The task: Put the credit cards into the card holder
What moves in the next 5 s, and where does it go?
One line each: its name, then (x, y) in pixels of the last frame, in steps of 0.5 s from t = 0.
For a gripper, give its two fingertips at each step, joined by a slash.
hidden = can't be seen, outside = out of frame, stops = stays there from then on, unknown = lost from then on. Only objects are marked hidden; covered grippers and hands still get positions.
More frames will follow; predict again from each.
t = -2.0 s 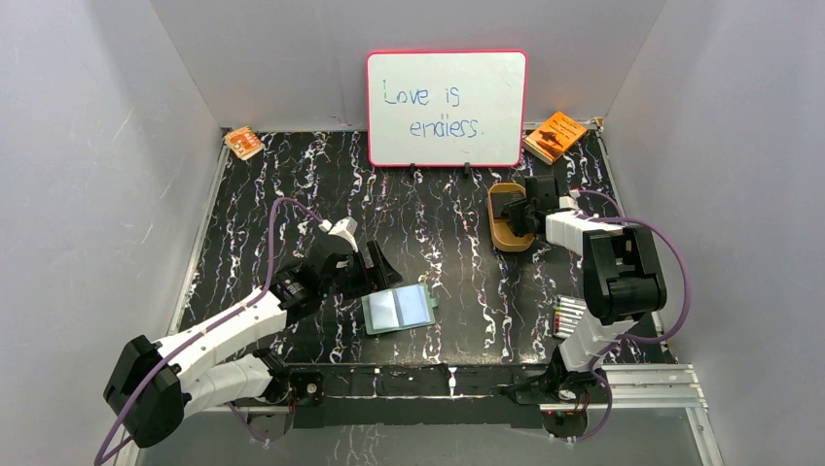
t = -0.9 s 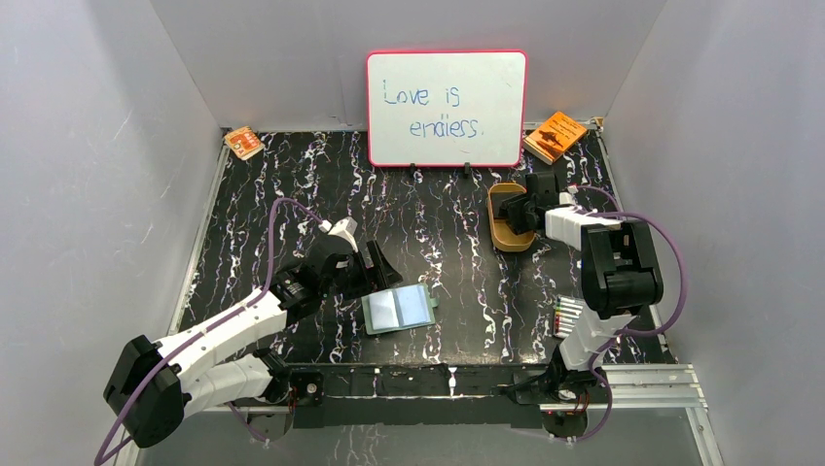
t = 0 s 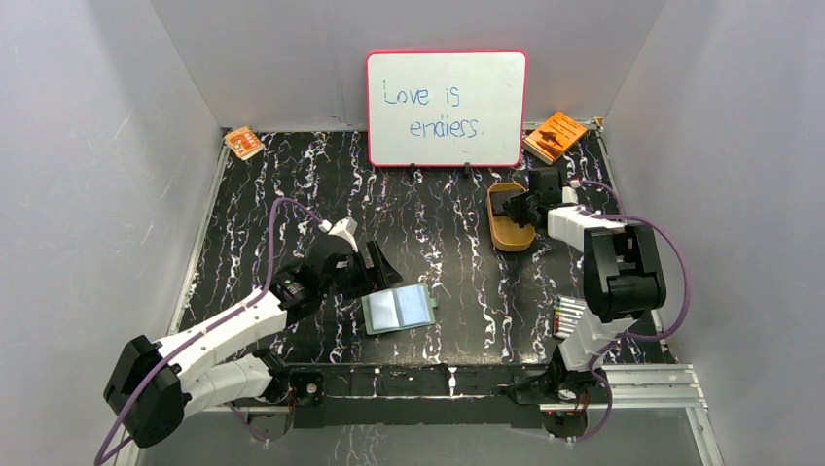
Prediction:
black credit card: (507, 203) (507, 203) (507, 203) (507, 202) (507, 201) (507, 202) (507, 203) (507, 203) (507, 203) (508, 202) (518, 186)
robot's right gripper: (507, 205)/(508, 209) (507, 203)/(508, 207) (506, 205)/(507, 209) (502, 198)/(509, 219) (503, 199)/(510, 220) (503, 202)/(507, 215) (504, 206)/(507, 215) (505, 208)/(507, 213) (505, 209)/(506, 212) (506, 206)/(506, 207) (514, 188)/(514, 188)

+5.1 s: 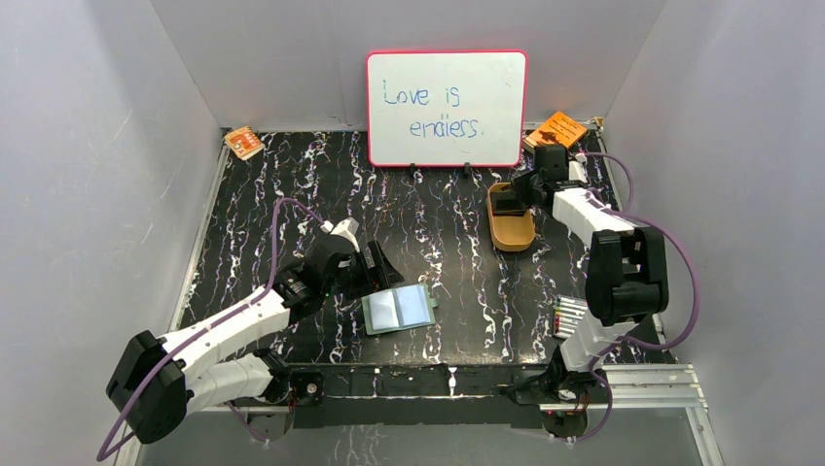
black credit card: (521, 182) (490, 187) (438, 254) (425, 281) (410, 295) (405, 303) (406, 304) stops
robot's left gripper: (376, 286)/(402, 277) (359, 279)/(386, 270) (351, 289)/(377, 280) (354, 304)/(380, 294) (357, 306)/(380, 297) (364, 305)/(378, 299) (368, 303)/(375, 300) stops
robot's right gripper: (514, 188)/(514, 188) (493, 167)/(493, 167) (448, 268)/(448, 268) (431, 287)/(431, 287) (413, 301)/(413, 301) (411, 308)/(411, 308) (412, 308)/(412, 308) (413, 307)/(413, 307) (413, 301)/(413, 301) (417, 309)/(417, 309) (417, 311)/(417, 311)

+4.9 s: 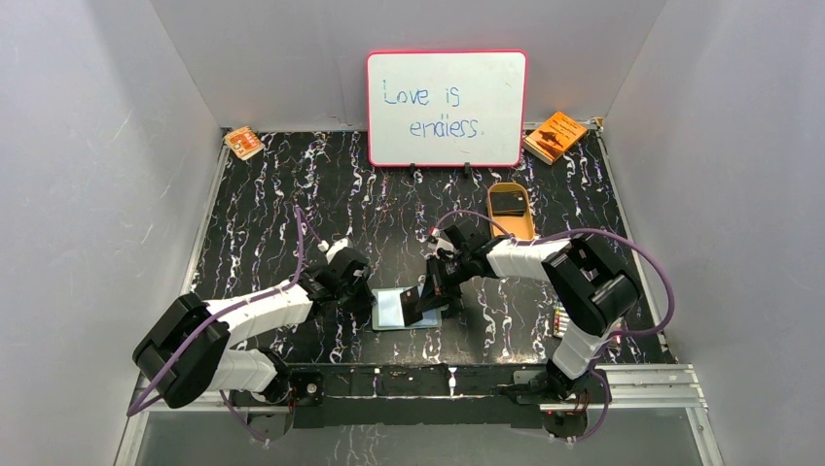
black credit card: (411, 306) (409, 306) (406, 305) (402, 305) (400, 306) stops
robot's right gripper: (417, 310)/(417, 310) (415, 310)/(415, 310) (412, 309)/(412, 309) (410, 310)/(410, 310) (406, 311)/(406, 311) (404, 312)/(404, 312) (402, 312)/(402, 312) (401, 311)/(401, 311) (398, 308)/(403, 311) (395, 303)/(404, 308) (390, 304)/(400, 308)

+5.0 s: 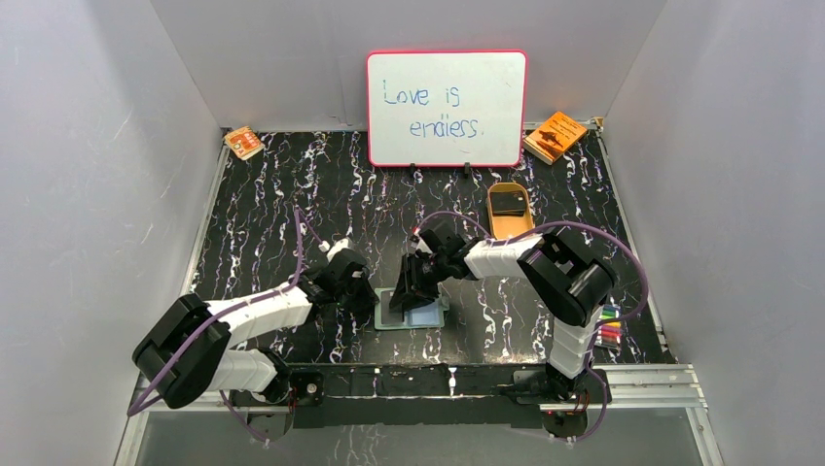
robot's left gripper: (374, 300)/(378, 299) (371, 302)/(378, 299) (355, 307)/(374, 300) (355, 280)/(385, 272) (362, 281)/(389, 274) (362, 286)/(389, 277) stops
robot's right gripper: (390, 305)/(400, 309) (391, 297)/(408, 301) (401, 275)/(422, 275) (469, 228)/(497, 235) (508, 200)/(519, 214) (509, 201)/(516, 224) (505, 197)/(511, 219) (506, 204)/(510, 218) (507, 206)/(509, 216) stops

